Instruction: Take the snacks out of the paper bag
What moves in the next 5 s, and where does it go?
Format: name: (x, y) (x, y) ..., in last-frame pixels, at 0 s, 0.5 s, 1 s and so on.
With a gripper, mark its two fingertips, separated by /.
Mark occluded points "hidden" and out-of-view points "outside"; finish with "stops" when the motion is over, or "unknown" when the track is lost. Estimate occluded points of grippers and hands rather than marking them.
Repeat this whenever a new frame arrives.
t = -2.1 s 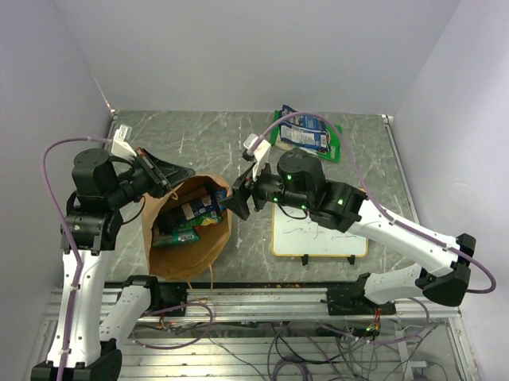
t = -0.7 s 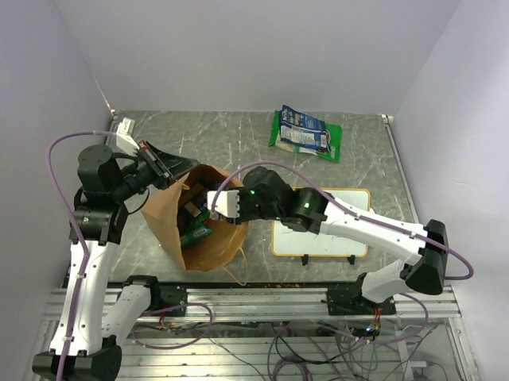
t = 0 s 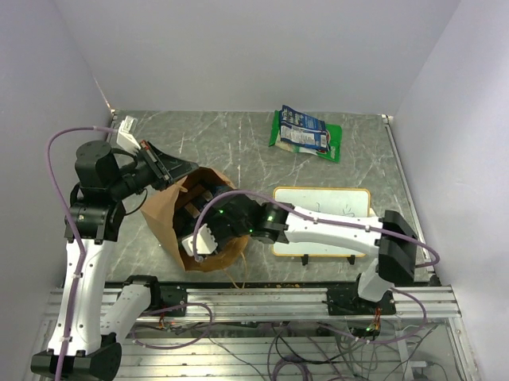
brown paper bag: (196, 220) (195, 221) (194, 220) (195, 220) (194, 218) (194, 217) (195, 215) (195, 213) (195, 210) (193, 205) (187, 194)
dark blue snack packet: (193, 206) (191, 210) hidden hidden hidden (189, 214) (207, 194) (236, 159) (265, 124) (296, 113) (298, 122)
green and yellow snack packet: hidden hidden hidden hidden hidden (193, 221) (194, 219) (194, 217) (195, 214) (195, 212) (192, 209)
teal snack packet: (191, 234) (188, 239) (187, 237) (187, 237) (186, 235) (187, 233) (186, 232) (184, 231) (183, 229) (181, 227) (179, 222)
robot's left gripper: (196, 164)/(196, 164) (194, 165)/(195, 165) (195, 165)/(195, 165) (195, 164)/(195, 164) (195, 164)/(196, 164) (192, 164)/(192, 164) (188, 160)/(188, 159) (185, 164)/(186, 164) (182, 168)/(183, 168) (181, 160)/(181, 160) (181, 154)/(181, 154)
robot's right gripper: (204, 231)/(199, 221) (206, 221)/(201, 211) (202, 212)/(197, 204) (202, 216)/(196, 206) (197, 210)/(195, 206) (196, 201)/(196, 201) (206, 194)/(206, 194) (241, 150)/(241, 150) (284, 89)/(284, 89) (316, 101)/(316, 101) (307, 117)/(307, 117)

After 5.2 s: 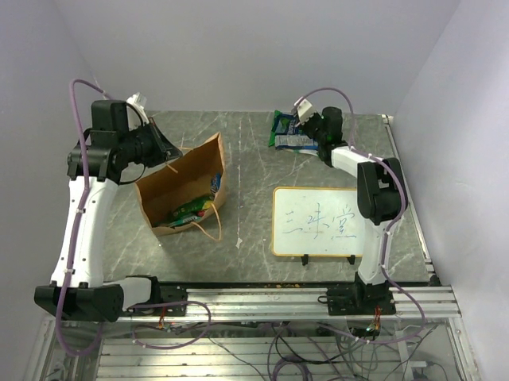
brown paper bag: (184, 189) (184, 188) (184, 189) (185, 190) (185, 189) (187, 194) (194, 212) (199, 224) stops
green and yellow snack packet: (191, 208) (190, 207) (191, 208) (192, 209) (191, 208) (193, 210) (198, 215) (200, 219) stops
teal snack packet: (178, 219) (177, 219) (178, 220) (179, 221) (179, 220) (180, 223) (185, 232) (188, 238) stops
small blue candy packet: (216, 183) (215, 183) (216, 183) (216, 184) (216, 183) (218, 186) (220, 192) stops
robot's left gripper: (180, 153)/(181, 153) (183, 147)/(184, 147) (185, 146)/(185, 146) (185, 146)/(185, 146) (187, 149)/(187, 149) (192, 163)/(192, 162) (200, 173)/(200, 173) (199, 176)/(199, 176) (199, 179)/(199, 179) (199, 175)/(199, 175) (198, 172)/(198, 171)
robot's right gripper: (305, 118)/(305, 118) (306, 138)/(306, 138) (309, 109)/(309, 109) (308, 118)/(308, 118) (308, 140)/(308, 140) (303, 137)/(312, 129) (260, 166)/(267, 156) (252, 213)/(255, 196) (221, 245)/(217, 227) (211, 244)/(204, 229) (207, 229)/(200, 217)

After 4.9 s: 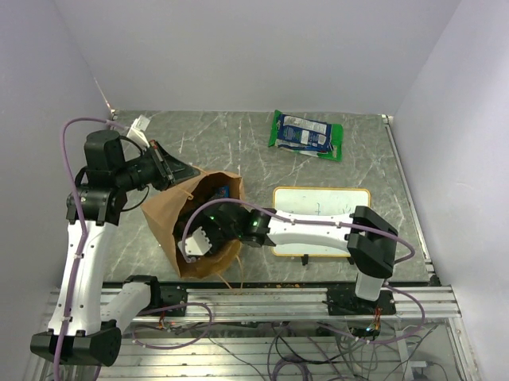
brown paper bag: (196, 222) (196, 223) (196, 222) (196, 220) (197, 219) (197, 218) (196, 215) (195, 210) (195, 209) (193, 203) (192, 197)
green and yellow snack packet: (199, 220) hidden hidden hidden (191, 220) (188, 221) (191, 215) (214, 147) (262, 120) (288, 123) (298, 128)
teal snack packet: (188, 239) hidden (188, 239) (189, 236) (190, 234) (189, 234) (187, 231) (183, 227) (183, 227) (182, 225) (181, 223)
robot's left gripper: (198, 171)/(198, 171) (198, 170)/(198, 170) (199, 172)/(199, 171) (197, 171)/(198, 171) (193, 171)/(193, 171) (190, 169)/(190, 169) (185, 166)/(186, 165) (182, 169)/(183, 169) (181, 166)/(182, 166) (178, 154)/(179, 154) (176, 152)/(177, 152)
robot's right gripper: (206, 231)/(199, 218) (208, 226)/(201, 214) (203, 224)/(198, 212) (196, 219)/(193, 212) (194, 209)/(194, 209) (200, 206)/(200, 206) (213, 215)/(213, 215) (228, 151)/(228, 151) (274, 113)/(274, 113) (303, 119)/(303, 119) (304, 121)/(304, 121)

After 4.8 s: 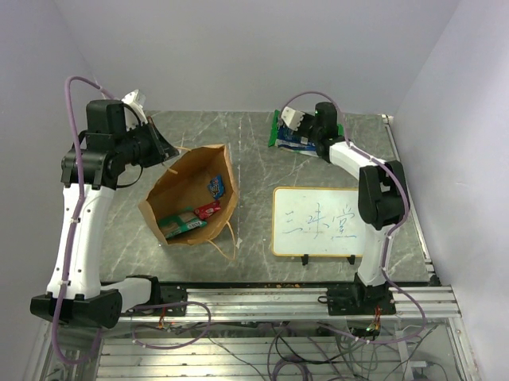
brown paper bag: (192, 197) (192, 198) (193, 200) (194, 203) (194, 206) (195, 207) (184, 202) (170, 176) (183, 187) (189, 201) (186, 203)
teal snack packet: (181, 223) (181, 223) (181, 224) (181, 225) (182, 225) (182, 225) (182, 223) (180, 192) (183, 202) (182, 214) (179, 215)
small blue candy packet: (216, 187) (216, 187) (216, 188) (217, 189) (217, 190) (217, 190) (208, 183) hidden (192, 181) (193, 185) (191, 187)
small red candy packet: (208, 210) (208, 210) (208, 210) (208, 210) (208, 211) (208, 211) (204, 205) (179, 174) (190, 182) (198, 193) (197, 194)
robot's left gripper: (177, 152)/(177, 152) (177, 152)/(177, 152) (175, 153)/(175, 152) (177, 161)/(177, 161) (179, 164)/(180, 163) (178, 165)/(179, 165) (162, 145)/(163, 145) (138, 115)/(139, 115) (182, 150)/(183, 150) (191, 175)/(191, 175) (190, 174)/(191, 174)
robot's right gripper: (303, 119)/(303, 119) (300, 128)/(301, 127) (291, 142)/(297, 127) (288, 140)/(299, 123) (290, 149)/(302, 132) (272, 149)/(286, 133) (246, 149)/(261, 131) (246, 150)/(262, 134) (251, 175)/(265, 157) (237, 226)/(240, 201) (218, 243)/(213, 221)

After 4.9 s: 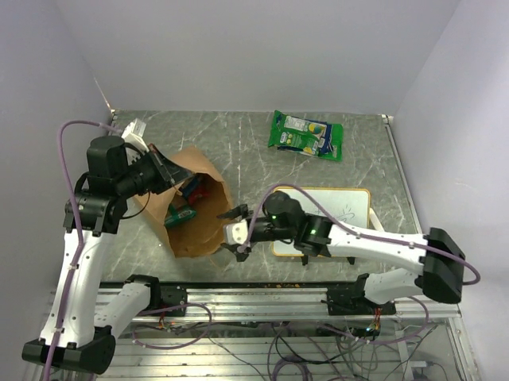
teal snack packet: (179, 215) (178, 216) (180, 217) hidden hidden (177, 220) (181, 223) (193, 219) (239, 190) (275, 140) (304, 107)
robot's left gripper: (190, 173)/(191, 172) (192, 176)/(192, 176) (198, 174)/(198, 174) (198, 166)/(198, 166) (198, 167)/(199, 167) (191, 171)/(192, 171) (186, 170)/(186, 170) (187, 176)/(188, 176) (182, 173)/(183, 173) (179, 174)/(180, 174) (178, 173)/(178, 172)
robot's right gripper: (220, 242)/(217, 219) (193, 241)/(189, 225) (187, 228)/(186, 215) (184, 221)/(183, 210) (176, 217)/(175, 207) (184, 212)/(184, 212) (193, 213)/(193, 213) (209, 206)/(209, 206) (254, 181)/(254, 181) (295, 137)/(295, 137) (316, 112)/(316, 112)

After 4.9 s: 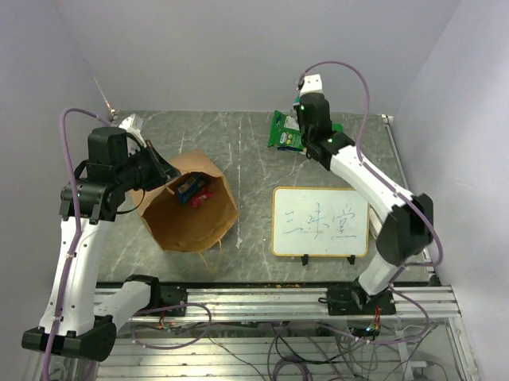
teal snack packet: (304, 107) hidden (310, 129) (307, 130) (308, 132) (316, 140) (319, 154) (322, 167) stops
robot's left gripper: (178, 173)/(178, 172) (178, 173)/(178, 173) (174, 174)/(175, 174) (173, 177)/(174, 176) (175, 179)/(175, 179) (187, 179)/(187, 178) (192, 180)/(193, 179) stops
robot's right gripper: (313, 115)/(313, 115) (322, 117)/(322, 117) (306, 124)/(306, 124) (292, 129)/(292, 129) (281, 129)/(300, 122) (266, 129)/(293, 119) (242, 176)/(263, 154) (213, 240)/(211, 215) (195, 236)/(192, 213) (195, 231)/(195, 209) (191, 208)/(194, 192)

